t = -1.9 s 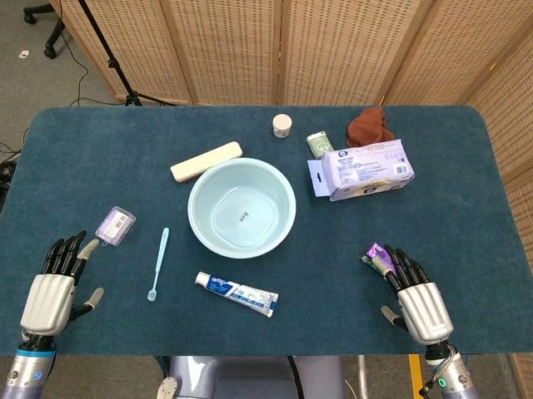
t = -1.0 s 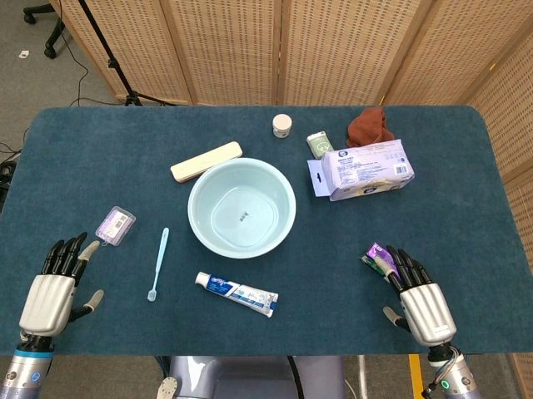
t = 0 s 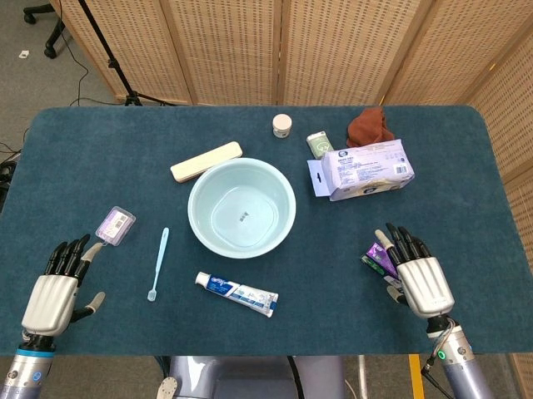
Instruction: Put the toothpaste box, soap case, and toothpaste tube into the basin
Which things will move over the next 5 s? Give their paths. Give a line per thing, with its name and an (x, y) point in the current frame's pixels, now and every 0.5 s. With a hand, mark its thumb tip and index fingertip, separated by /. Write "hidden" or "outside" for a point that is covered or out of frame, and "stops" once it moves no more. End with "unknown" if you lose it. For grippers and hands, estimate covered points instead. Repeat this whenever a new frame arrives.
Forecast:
purple toothpaste box: (394, 273) (394, 273) (394, 273) (395, 272) (397, 271) (399, 270) (398, 265) (390, 259) (370, 248) (339, 237) (308, 224)
right robot hand: (389, 288)/(377, 232) (394, 288)/(381, 230) (397, 287)/(385, 230) (399, 286)/(388, 232) (402, 285)/(393, 241) (404, 283)/(398, 250) (403, 279)/(397, 248) (395, 272)/(390, 242) (376, 261)/(368, 231) (346, 251)/(333, 219) (310, 239)/(297, 206)

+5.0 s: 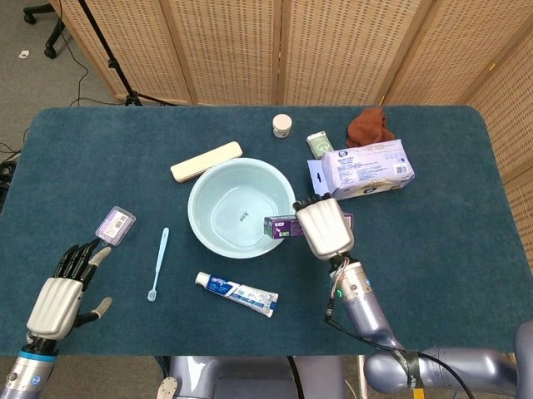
purple toothpaste box: (308, 224) (275, 231) (255, 239) (250, 239) (242, 241) stops
right robot hand: (310, 239)/(297, 206) (277, 247)/(261, 214) (257, 254)/(240, 222) (252, 254)/(235, 224) (243, 256)/(226, 226) (238, 256)/(220, 223) (243, 254)/(221, 207) (273, 240)/(250, 188) (326, 249)/(305, 194) (368, 278)/(354, 222) (392, 305)/(383, 249)

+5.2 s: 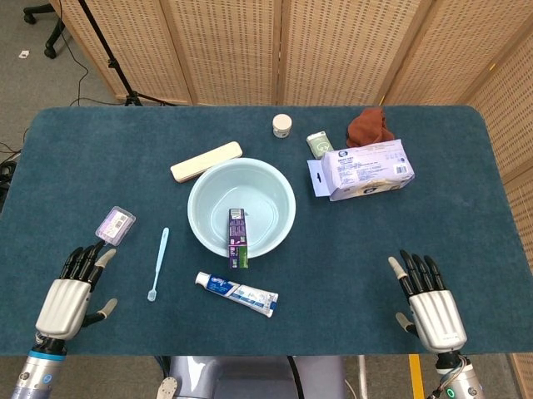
clear purple soap case: (116, 226) (116, 226) (116, 226) (116, 226) (116, 226) (116, 226) (115, 225) (114, 217) (133, 204) (166, 188) (199, 197)
left robot hand: (115, 300)/(113, 249) (112, 293)/(112, 244) (97, 259)/(102, 207) (102, 252)/(110, 204) (108, 249)/(117, 204) (108, 247)/(117, 204) (107, 244)/(116, 203) (107, 237)/(114, 195) (126, 226)/(133, 180) (158, 212)/(167, 162) (190, 221)/(201, 171)
right robot hand: (398, 315)/(391, 259) (400, 315)/(392, 259) (399, 315)/(391, 259) (399, 313)/(392, 257) (399, 312)/(394, 256) (400, 311)/(396, 255) (400, 311)/(396, 254) (399, 310)/(396, 254) (400, 310)/(398, 254) (401, 309)/(399, 253) (404, 309)/(404, 251)

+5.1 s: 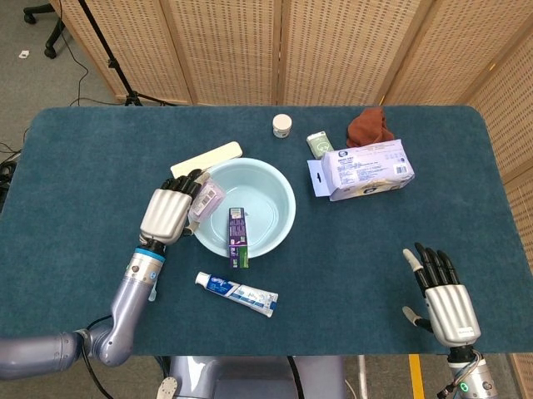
clear purple soap case: (206, 200) (222, 210) stops
left robot hand: (197, 224)/(208, 174) (196, 226)/(203, 176) (179, 236)/(187, 180) (136, 266)/(144, 208) (112, 299)/(113, 240) (123, 309)/(127, 252) (155, 311)/(167, 258) (184, 311)/(201, 264) (199, 309)/(216, 268) (208, 308)/(223, 270) (213, 304)/(224, 276)

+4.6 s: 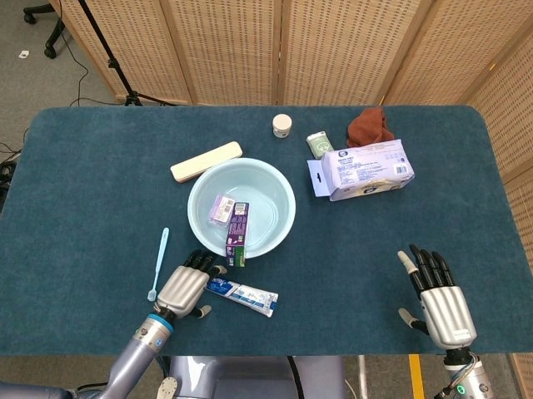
purple toothpaste box: (237, 234) (237, 234) (237, 234) (237, 234) (237, 234) (237, 234) (237, 234) (237, 234) (236, 233) (236, 230) (241, 224)
blue and white toothpaste tube: (238, 293) (237, 295) (236, 291) (231, 284) (202, 269) (187, 247) (184, 212) (200, 193) (208, 205) (205, 221) (221, 215)
left robot hand: (210, 308)/(225, 271) (214, 302)/(224, 278) (213, 296)/(222, 276) (209, 289)/(217, 269) (191, 286)/(201, 261) (177, 268)/(186, 241) (175, 231)/(181, 205) (192, 207)/(195, 183) (206, 212)/(210, 177) (202, 221)/(206, 166) (177, 233)/(181, 176)

